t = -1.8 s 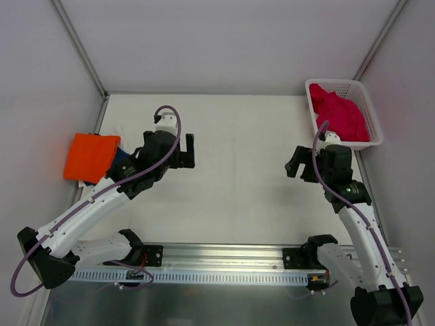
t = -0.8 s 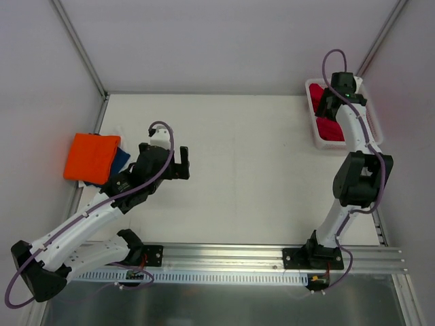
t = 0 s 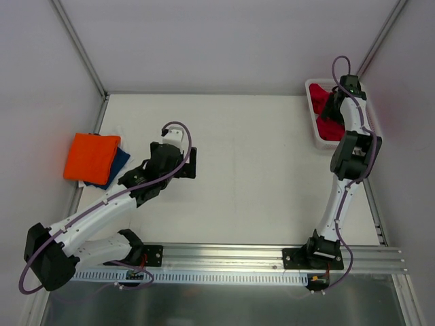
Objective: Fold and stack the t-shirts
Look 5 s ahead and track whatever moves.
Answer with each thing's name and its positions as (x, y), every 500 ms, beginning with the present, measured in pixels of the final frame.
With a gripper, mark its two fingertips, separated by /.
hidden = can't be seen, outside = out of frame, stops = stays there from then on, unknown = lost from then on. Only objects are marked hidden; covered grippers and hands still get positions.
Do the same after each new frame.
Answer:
crimson t-shirt: (338, 115) (332, 109) (316, 109) (284, 107) (237, 97) (235, 143) (248, 160) (261, 171) (264, 174) stops
robot's left gripper: (169, 159)/(194, 163) (166, 159)/(191, 162) (172, 162)/(196, 165) (173, 165)/(197, 168) (173, 168)/(197, 171) (172, 171)/(196, 172) (173, 172)/(196, 174) (197, 154)/(217, 155) (211, 129)/(228, 129) (208, 138)/(222, 137) (210, 142)/(223, 140)
robot's right gripper: (327, 122)/(345, 128) (334, 122)/(334, 122) (317, 68)/(317, 68) (285, 57)/(285, 57) (273, 3)/(273, 4) (257, 79)/(258, 79) (298, 152)/(298, 152) (319, 177)/(322, 177) (311, 186)/(336, 192) (300, 174)/(323, 179) (301, 149)/(321, 153)

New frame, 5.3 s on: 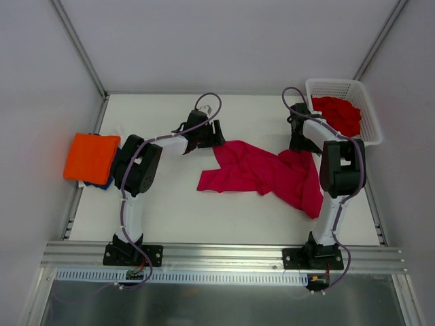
crimson t-shirt: (264, 174) (264, 174) (264, 174) (263, 173) (258, 163) (247, 149) (251, 153) (261, 177) (242, 180) (230, 157) (228, 129)
robot's left gripper: (213, 143)/(225, 142) (218, 143)/(219, 143) (218, 144)/(219, 144) (217, 143)/(217, 143) (205, 125)/(206, 125) (182, 113)/(183, 113) (150, 111)/(151, 111) (104, 114)/(105, 114) (145, 109)/(146, 109) (155, 112)/(156, 112) (157, 91)/(157, 91)
robot's right gripper: (302, 152)/(320, 154) (305, 152)/(314, 153) (299, 146)/(308, 147) (306, 146)/(306, 146) (308, 120)/(308, 120) (327, 103)/(327, 103) (378, 97)/(378, 97) (433, 94)/(434, 94) (349, 75)/(350, 75) (301, 82)/(301, 82) (296, 75)/(296, 75)

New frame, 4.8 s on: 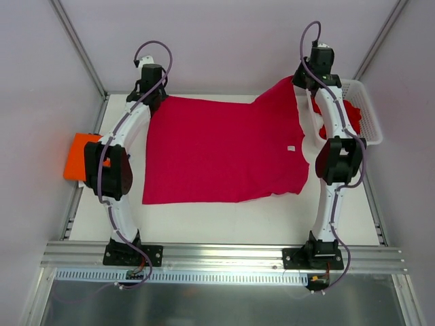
crimson t-shirt: (227, 145) (231, 98) (244, 132) (240, 172) (236, 177) (230, 159) (229, 155) (229, 157) (229, 160) stops
robot's left gripper: (157, 94)/(158, 93) (149, 60)/(150, 60) (56, 67)/(57, 68) (99, 106)/(99, 106) (161, 116)/(162, 115) (165, 95)/(166, 94) (161, 118)/(161, 118) (152, 104)/(152, 104) (150, 112)/(151, 112) (149, 116)/(149, 116) (147, 121)/(152, 120)
robot's right gripper: (294, 80)/(294, 80) (325, 25)/(325, 25) outside (378, 41)/(378, 41) (299, 68)/(299, 68) (282, 95)/(282, 95) (284, 109)/(284, 109) (296, 95)/(296, 95) (298, 117)/(298, 117) (307, 111)/(307, 111) (307, 126)/(307, 126)

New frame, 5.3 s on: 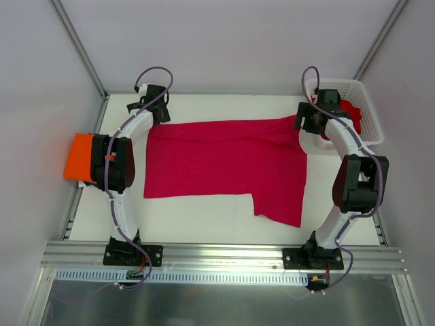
robot's left gripper: (139, 126)/(159, 120) (142, 117)/(156, 112) (160, 124)/(161, 124) (160, 132)/(161, 132) (159, 143)/(159, 143) (160, 153)/(160, 152) (167, 127)/(167, 127) (173, 138)/(173, 138) stops
robot's right gripper: (297, 128)/(316, 132) (299, 116)/(314, 120) (290, 126)/(290, 126) (287, 126)/(287, 126) (286, 130)/(286, 130) (285, 135)/(285, 135) (285, 133)/(285, 133) (283, 129)/(283, 129) (282, 138)/(282, 138) (282, 150)/(282, 150) (283, 138)/(283, 138)

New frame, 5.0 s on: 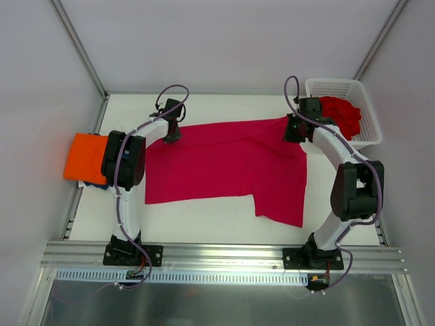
robot's left gripper: (172, 141)/(172, 141) (171, 139)/(171, 139) (166, 130)/(167, 130) (164, 135)/(165, 135) (164, 137)/(164, 137) (164, 137)/(164, 137) (164, 137)/(164, 137) (163, 137)/(164, 137) (157, 135)/(166, 132) (152, 138)/(171, 132) (156, 189)/(175, 185)
robot's right gripper: (283, 140)/(283, 140) (279, 124)/(280, 124) (288, 108)/(298, 110) (292, 121)/(303, 123) (293, 124)/(303, 126) (288, 124)/(294, 125) (294, 128)/(294, 128) (298, 133)/(298, 133) (292, 126)/(306, 129) (288, 134)/(305, 138) (279, 182)/(297, 184)

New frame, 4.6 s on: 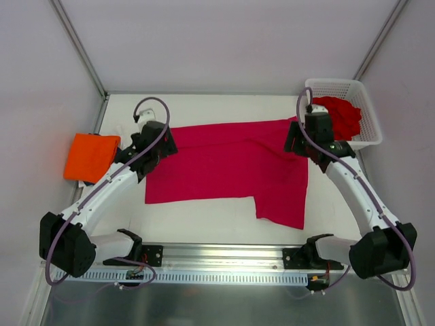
robot's left gripper: (153, 150)/(171, 145) (154, 193)/(173, 188) (138, 205)/(156, 201) (137, 206)/(153, 200) (144, 207)/(158, 200) (145, 206)/(158, 200) (145, 199)/(158, 193) (145, 202)/(157, 197) (144, 202)/(156, 197) (142, 207)/(155, 199) (147, 203)/(160, 194)
robot's right gripper: (286, 145)/(303, 148) (279, 186)/(296, 188) (280, 201)/(298, 203) (284, 204)/(302, 208) (281, 211)/(298, 215) (283, 211)/(288, 212) (287, 213)/(287, 213) (289, 212)/(289, 212) (290, 212)/(290, 212) stops

